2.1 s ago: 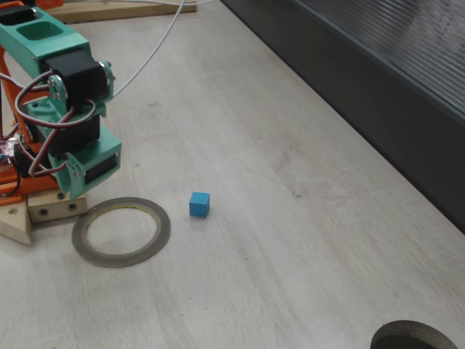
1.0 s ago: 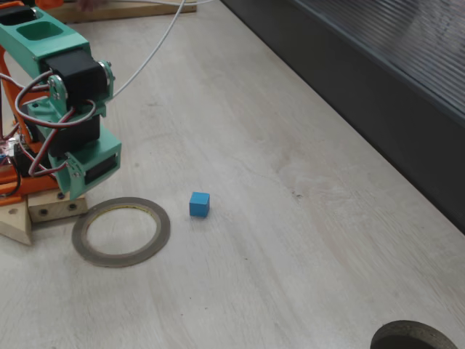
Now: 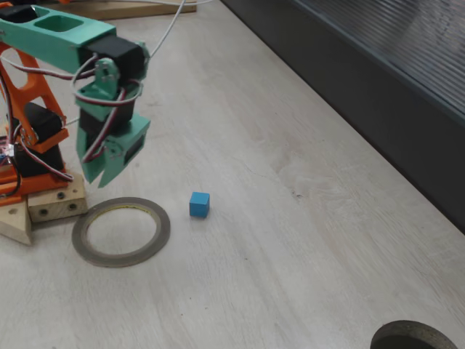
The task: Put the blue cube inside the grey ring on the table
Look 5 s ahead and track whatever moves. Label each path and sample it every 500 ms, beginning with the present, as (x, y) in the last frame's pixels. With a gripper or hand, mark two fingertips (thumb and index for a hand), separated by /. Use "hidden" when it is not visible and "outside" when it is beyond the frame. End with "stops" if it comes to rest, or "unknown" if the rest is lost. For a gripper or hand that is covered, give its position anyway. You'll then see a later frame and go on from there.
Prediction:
human hand: outside outside outside outside outside outside (98, 7)/(125, 4) (92, 9)/(118, 6) (94, 9)/(121, 6) (97, 10)/(125, 7) (93, 13)/(125, 15)
gripper: (103, 183)/(96, 189) (121, 160)/(118, 166) (121, 158)/(119, 164) (168, 181)/(168, 187) (219, 186)/(219, 192) (219, 190)/(219, 197) (218, 201)/(216, 207) (195, 196)/(193, 203) (191, 195)/(189, 204) (180, 192)/(173, 219) (175, 199)/(167, 227)

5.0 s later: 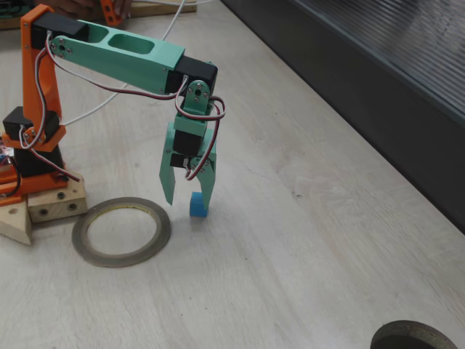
blue cube: (199, 204) (198, 205) (198, 205) (198, 205) (198, 205) (198, 205) (189, 204) (182, 203) (181, 203) (186, 192) (178, 184)
human hand: (93, 13)/(125, 15) (96, 11)/(127, 11) (98, 11)/(128, 8) (97, 13)/(127, 14) (106, 23)/(125, 13) (113, 22)/(126, 12) (110, 22)/(123, 11) (108, 22)/(121, 10) outside outside outside
gripper: (175, 199)/(167, 227) (177, 199)/(169, 227) (187, 197)/(180, 224) (187, 198)/(180, 225) (182, 203)/(175, 230) (182, 203)/(175, 230) (182, 203)/(175, 229) (182, 203)/(180, 211) (181, 203)/(179, 211) (192, 190)/(190, 198) (195, 185)/(193, 192)

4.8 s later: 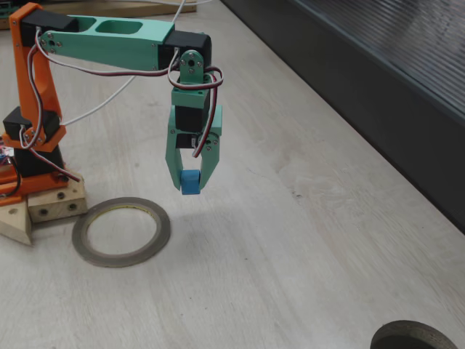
blue cube: (190, 182) (161, 188) (125, 198) (122, 213) (118, 220) (115, 223) (115, 223) (115, 223) (118, 228) stops
human hand: outside outside outside (73, 13)/(87, 7) (69, 14)/(86, 11) (66, 15)/(84, 13) (62, 15)/(77, 15) (64, 17)/(78, 17) (68, 22)/(83, 20) (67, 14)/(80, 14) (65, 7)/(78, 9)
gripper: (194, 187)/(192, 195) (170, 196)/(166, 204) (123, 206)/(116, 213) (126, 225)/(119, 232) (118, 233)/(109, 239) (116, 234)/(108, 240) (116, 234)/(108, 240) (116, 234)/(108, 240) (106, 224)/(77, 246) (105, 223)/(71, 248) (106, 213)/(70, 239)

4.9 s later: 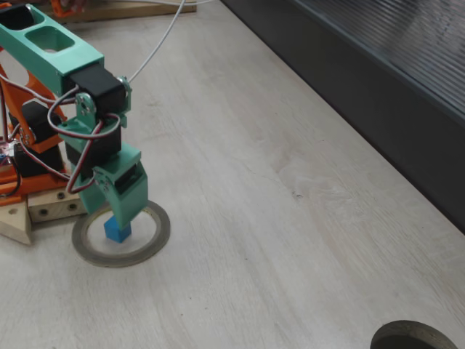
gripper: (105, 218)/(71, 244) (99, 190)/(61, 216) (98, 187)/(60, 212) (98, 187)/(60, 212) (80, 196)/(34, 216) (79, 197)/(67, 202) (79, 196)/(79, 196) (79, 196)/(79, 196) (78, 196)/(78, 196) (70, 190)/(70, 190) (69, 189)/(69, 189)

